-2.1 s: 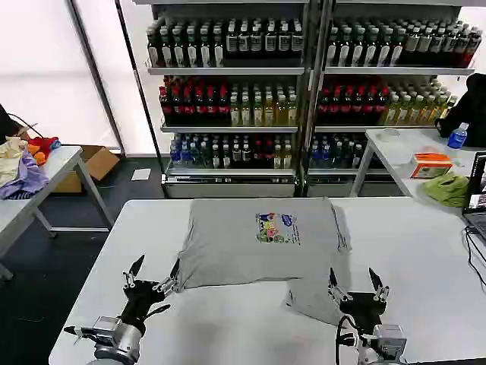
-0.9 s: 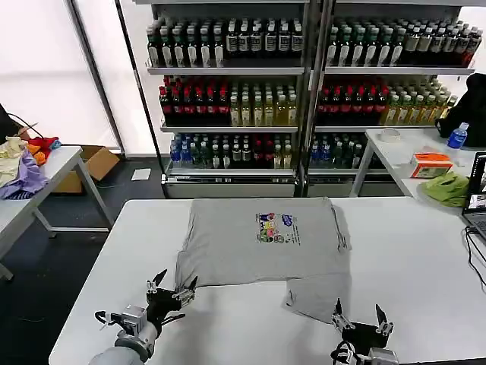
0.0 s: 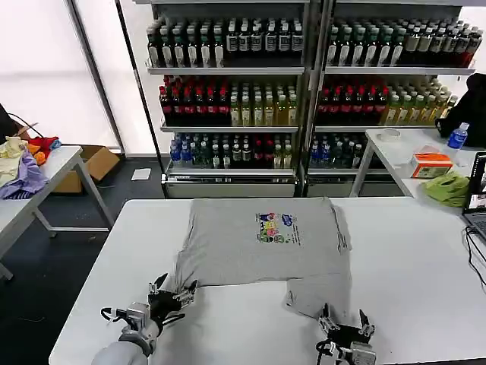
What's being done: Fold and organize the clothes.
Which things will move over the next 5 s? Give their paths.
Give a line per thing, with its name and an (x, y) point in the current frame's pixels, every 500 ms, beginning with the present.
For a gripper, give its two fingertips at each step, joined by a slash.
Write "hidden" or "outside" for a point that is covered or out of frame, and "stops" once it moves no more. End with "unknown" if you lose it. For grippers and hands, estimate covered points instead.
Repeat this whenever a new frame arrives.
gray printed T-shirt: (270, 248) (270, 248) (269, 246) (268, 243) (266, 238) (264, 230) (264, 227) stops
robot's left gripper: (184, 278)/(185, 278) (187, 285)/(187, 285) (187, 287)/(188, 287) (185, 272)/(185, 272) (184, 256)/(184, 256) (187, 239)/(187, 239) (192, 227)/(192, 227) (182, 222)/(204, 224) (180, 221)/(203, 222) (178, 225)/(201, 227) (177, 227)/(200, 228)
robot's right gripper: (325, 304)/(355, 308) (336, 307)/(336, 307) (331, 305)/(331, 305) (336, 282)/(336, 282) (341, 252)/(341, 252) (334, 229)/(334, 229) (326, 212)/(326, 212) (309, 211)/(333, 210) (308, 204)/(331, 206) (305, 194)/(329, 198) (321, 206)/(345, 210)

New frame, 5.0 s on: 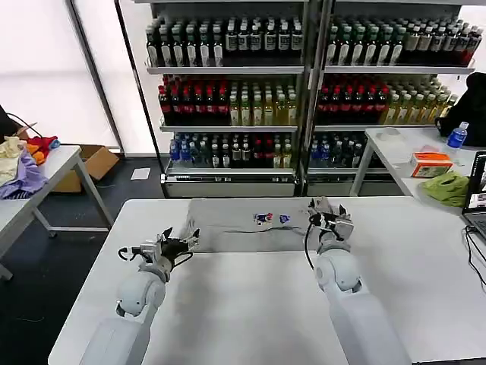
gray printed T-shirt: (264, 224) (264, 224) (264, 224) (264, 224) (264, 225) (264, 228) (263, 233) (267, 257) (269, 277) (270, 283) (270, 283)
robot's left gripper: (177, 227)/(200, 228) (175, 232)/(198, 233) (175, 233)/(198, 234) (186, 240)/(186, 240) (188, 248)/(188, 248) (187, 253)/(187, 253) (178, 255)/(178, 255) (175, 289)/(175, 289) (159, 309)/(188, 317) (159, 308)/(189, 313) (146, 283)/(177, 284)
robot's right gripper: (321, 206)/(345, 210) (331, 224)/(356, 227) (333, 236)/(358, 240) (342, 246)/(342, 246) (341, 251)/(341, 251) (342, 253)/(342, 253) (349, 257)/(349, 257) (358, 299)/(358, 299) (349, 317)/(381, 324) (348, 310)/(382, 315) (348, 262)/(381, 259)

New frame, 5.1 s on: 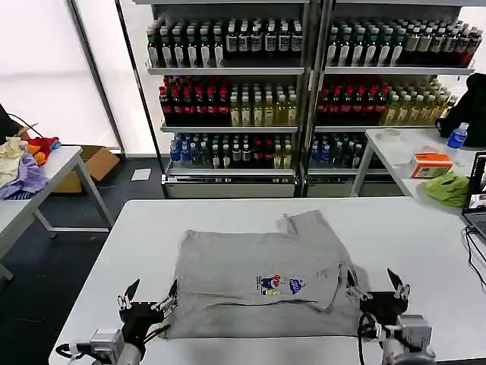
robot's left gripper: (145, 277)/(177, 277) (165, 246)/(193, 246) (186, 224)/(209, 225) (186, 219)/(208, 221) (187, 222)/(209, 224) (198, 229)/(198, 229) (202, 239)/(202, 239) (204, 237)/(204, 237) (202, 229)/(202, 229) (196, 227)/(196, 227) (190, 232)/(190, 232)
robot's right gripper: (343, 254)/(375, 249) (336, 230)/(361, 223) (325, 211)/(348, 206) (312, 204)/(333, 200) (310, 209)/(330, 206) (310, 216)/(317, 215) (312, 222)/(312, 222) (312, 222)/(312, 222) (313, 212)/(313, 212) (317, 209)/(317, 209) (319, 221)/(319, 221)

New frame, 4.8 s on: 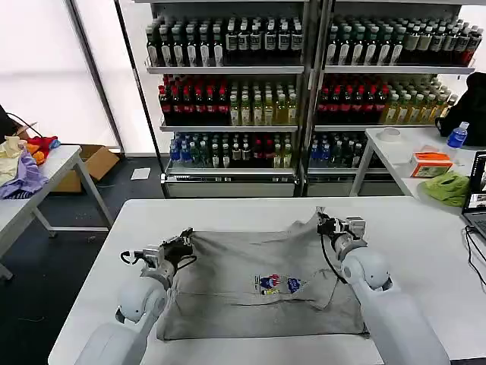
gray printed T-shirt: (266, 283) (264, 288) (264, 292) (264, 297) (264, 299) (264, 301) (264, 301) (264, 301) (264, 301) (264, 301) (251, 299)
robot's left gripper: (193, 229)/(193, 229) (190, 238)/(190, 238) (191, 248)/(191, 248) (189, 256)/(189, 256) (184, 264)/(185, 264) (176, 273)/(187, 275) (167, 277)/(193, 282) (160, 272)/(188, 275) (165, 284)/(191, 284) (181, 291)/(182, 291) (176, 290)/(176, 290)
robot's right gripper: (318, 214)/(318, 214) (325, 234)/(325, 234) (346, 247)/(346, 247) (346, 268)/(346, 268) (342, 276)/(342, 276) (339, 283)/(339, 283) (328, 287)/(355, 283) (342, 259)/(371, 258) (345, 245)/(375, 244) (343, 237)/(373, 236) (345, 229)/(375, 228)

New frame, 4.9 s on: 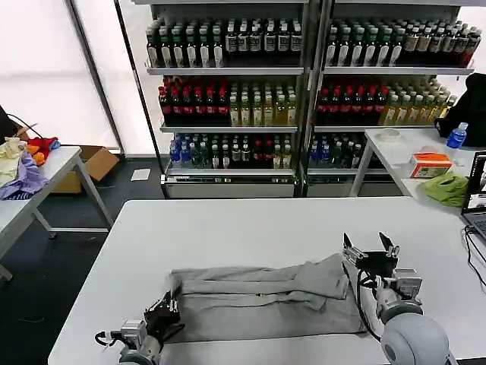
gray printed T-shirt: (264, 301) (196, 292) (128, 284) (144, 286) (155, 288) (160, 288) (166, 288) stops
robot's left gripper: (179, 291)/(179, 291) (141, 273)/(141, 273) (42, 247)/(42, 247) (93, 247)/(93, 247) (165, 254)/(165, 254) (192, 258)/(192, 258) (187, 262)/(212, 264) (211, 264)/(234, 263) (167, 248)/(192, 246) (131, 252)/(159, 252) (124, 268)/(150, 266)
robot's right gripper: (345, 230)/(376, 229) (336, 225)/(366, 223) (333, 222)/(362, 221) (342, 227)/(372, 226) (347, 238)/(379, 239) (353, 249)/(385, 249) (351, 251)/(383, 252) (351, 250)/(383, 251) (342, 249)/(373, 248) (335, 245)/(365, 244) (332, 248)/(362, 246)

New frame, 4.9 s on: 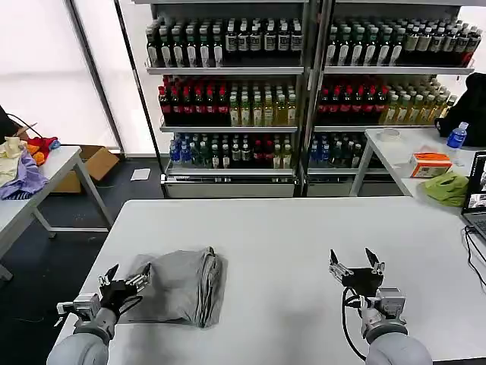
gray printed T-shirt: (169, 288) (171, 288) (165, 286) (145, 280) (95, 269) (113, 262) (173, 267) (200, 270) (204, 271) stops
robot's left gripper: (124, 264)/(150, 263) (139, 275)/(139, 275) (145, 278)/(145, 278) (121, 265)/(121, 265) (48, 244)/(48, 244) (119, 242)/(119, 242) (208, 246)/(219, 247) (222, 240)/(247, 242) (172, 224)/(198, 222) (130, 227)/(158, 223) (120, 233)/(148, 228)
robot's right gripper: (332, 247)/(362, 246) (330, 248)/(360, 246) (330, 245)/(359, 243) (330, 243)/(360, 241) (329, 241)/(359, 239) (336, 244)/(366, 243) (338, 251)/(369, 250) (325, 253)/(354, 251) (283, 248)/(309, 246) (243, 257)/(265, 254) (248, 262)/(248, 262)

